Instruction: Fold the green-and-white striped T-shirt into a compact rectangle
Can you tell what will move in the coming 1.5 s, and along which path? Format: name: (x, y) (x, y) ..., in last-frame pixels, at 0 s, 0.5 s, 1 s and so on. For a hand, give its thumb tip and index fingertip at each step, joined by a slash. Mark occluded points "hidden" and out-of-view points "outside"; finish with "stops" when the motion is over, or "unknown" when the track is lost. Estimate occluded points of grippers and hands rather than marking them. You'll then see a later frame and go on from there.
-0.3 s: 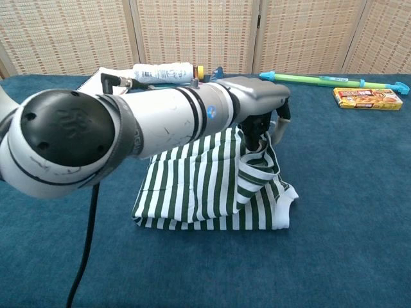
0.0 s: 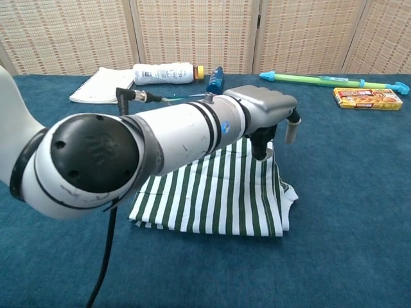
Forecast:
five-fingered robot hand: (270, 153)/(289, 141) (227, 137)/(259, 71) (116, 120)/(134, 55) outside

